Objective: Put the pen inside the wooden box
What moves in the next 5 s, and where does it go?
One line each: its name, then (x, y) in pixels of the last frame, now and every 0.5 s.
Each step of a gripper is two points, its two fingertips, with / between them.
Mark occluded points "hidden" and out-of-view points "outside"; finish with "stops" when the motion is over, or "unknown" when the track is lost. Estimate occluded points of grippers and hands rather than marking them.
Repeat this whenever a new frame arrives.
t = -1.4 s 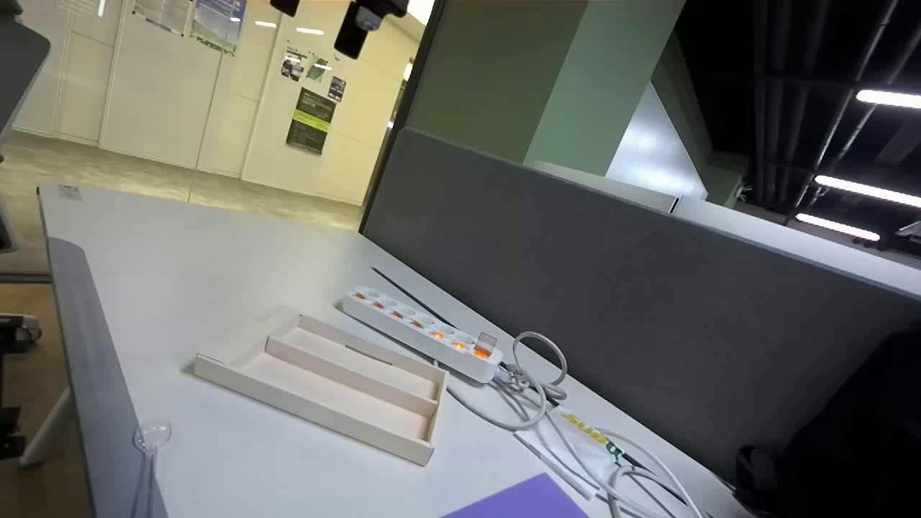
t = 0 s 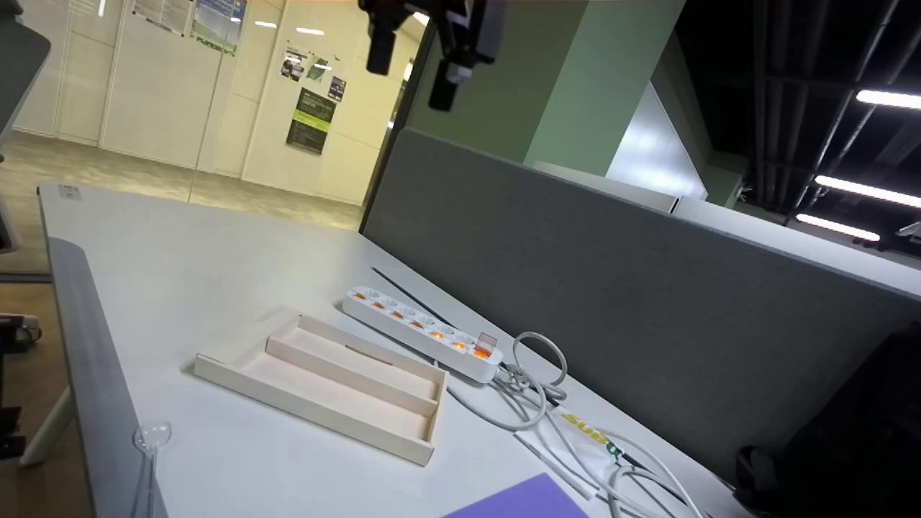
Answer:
black two-finger gripper: (377, 72)/(439, 109) (436, 127)/(504, 170) (488, 190)/(562, 241) (489, 295)/(572, 377) (488, 385)/(578, 481) (485, 430)/(578, 498) (482, 475)/(578, 516) (480, 492)/(569, 517) (469, 506)/(550, 517) (465, 517)/(525, 517) (479, 517)/(502, 517)

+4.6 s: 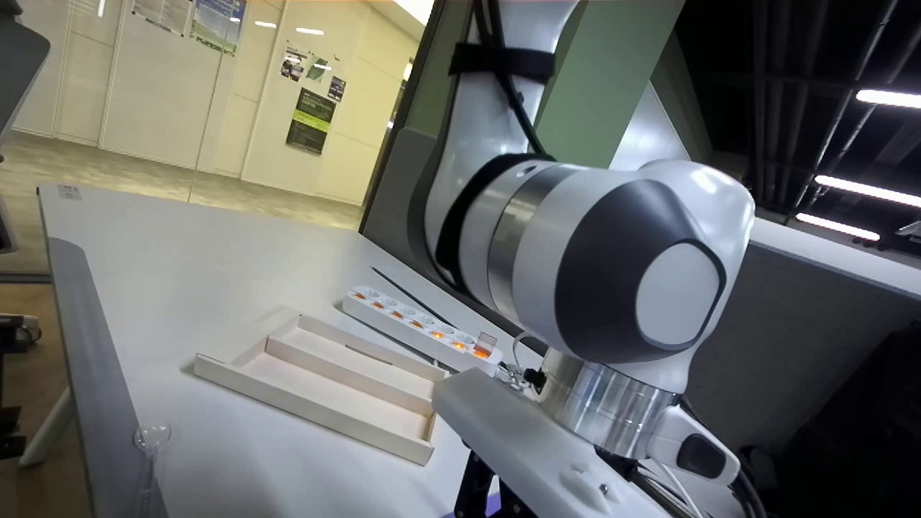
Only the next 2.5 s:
pen with red cap: hidden hidden (499, 485) (469, 454) (438, 423) (417, 403)
black two-finger gripper: (469, 517)/(515, 517) (480, 516)/(499, 517) (473, 492)/(492, 511) (447, 460)/(464, 476) (421, 428)/(435, 442) (403, 407)/(416, 419)

